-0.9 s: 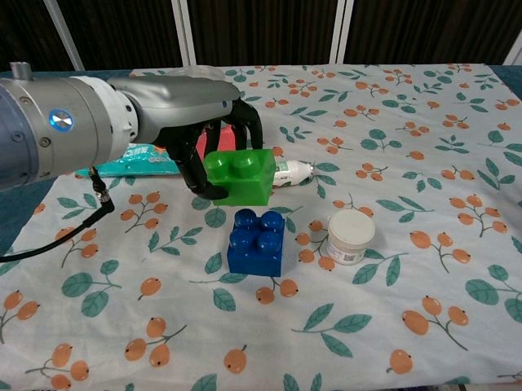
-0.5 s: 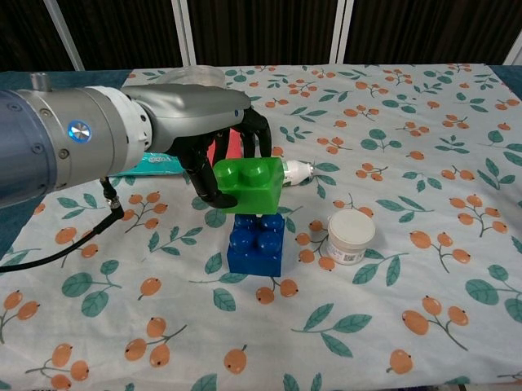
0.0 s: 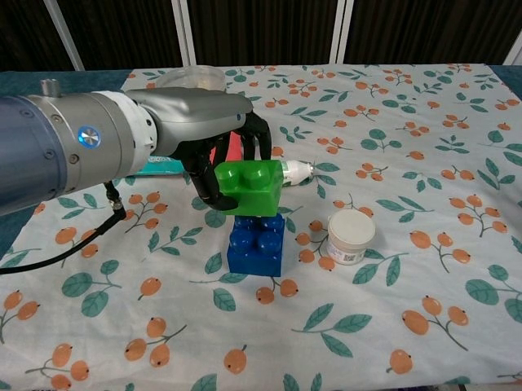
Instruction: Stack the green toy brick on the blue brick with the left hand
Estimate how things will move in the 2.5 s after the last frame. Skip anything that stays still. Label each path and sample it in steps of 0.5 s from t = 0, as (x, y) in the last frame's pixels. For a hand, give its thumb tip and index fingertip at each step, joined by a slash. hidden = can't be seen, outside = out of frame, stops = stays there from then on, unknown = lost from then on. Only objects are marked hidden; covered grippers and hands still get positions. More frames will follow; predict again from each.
green toy brick: (249, 187) (257, 193) (264, 205) (265, 212) (260, 213) (258, 213)
five-fingered robot hand: (235, 204)/(266, 162) (242, 209)/(272, 169) (248, 220)/(278, 180) (248, 229)/(279, 189) (239, 229)/(282, 160) (185, 205)/(241, 105)

